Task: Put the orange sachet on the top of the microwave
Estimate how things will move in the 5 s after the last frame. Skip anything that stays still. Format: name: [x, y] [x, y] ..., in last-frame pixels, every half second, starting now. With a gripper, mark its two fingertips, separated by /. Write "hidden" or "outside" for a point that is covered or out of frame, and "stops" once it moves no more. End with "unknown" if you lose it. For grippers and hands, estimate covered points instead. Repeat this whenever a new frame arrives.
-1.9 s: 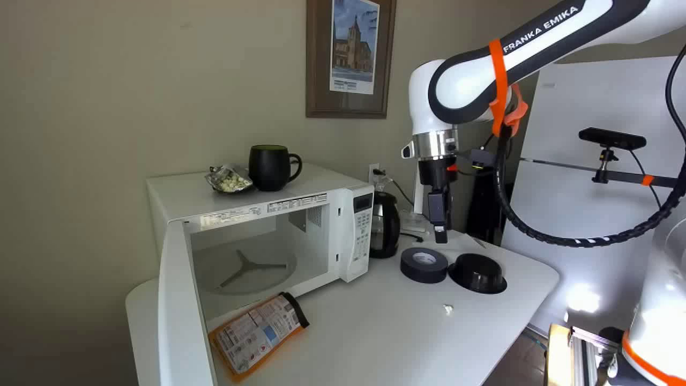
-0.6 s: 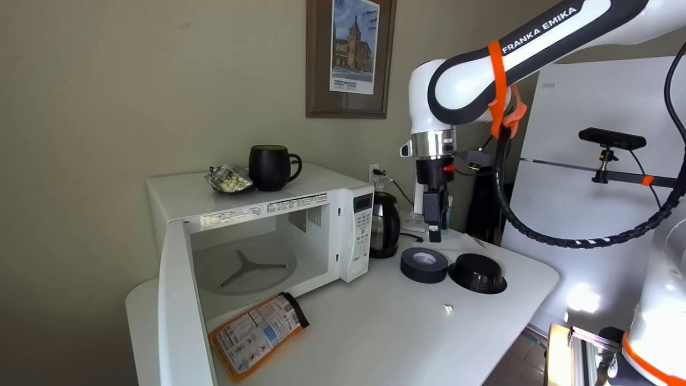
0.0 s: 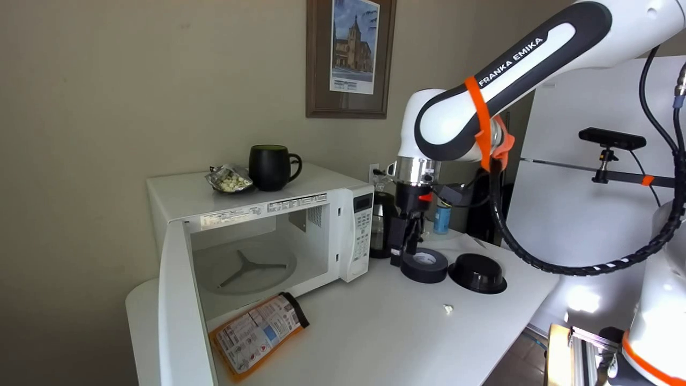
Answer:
gripper: [410, 254]/[397, 265] [403, 253]/[389, 263] [380, 277]/[365, 288] [352, 287]/[335, 299] [334, 291]/[315, 302] [325, 302]/[308, 313] [308, 312]/[303, 316] [300, 315]/[300, 316] [303, 310]/[292, 320] [299, 307]/[283, 323] [288, 321]/[280, 329]

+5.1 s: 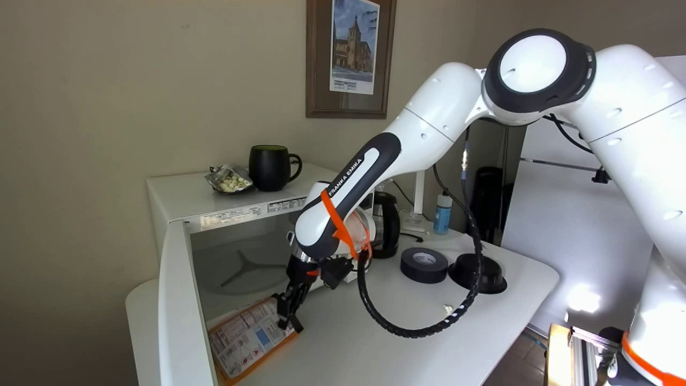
orange sachet: [250, 338] [270, 332] [313, 318] [349, 295] [368, 251] [365, 236] [351, 182] [337, 145] [344, 135] [346, 138] [329, 154]
gripper: [287, 323]/[282, 329] [298, 323]/[298, 324] [341, 310]/[340, 311] [377, 280]/[377, 280] [395, 234]/[394, 235] [391, 222]/[391, 222] [379, 170]/[378, 170] [356, 136]/[356, 136] [371, 134]/[370, 134] [362, 139]/[361, 139] [345, 154]/[343, 154]

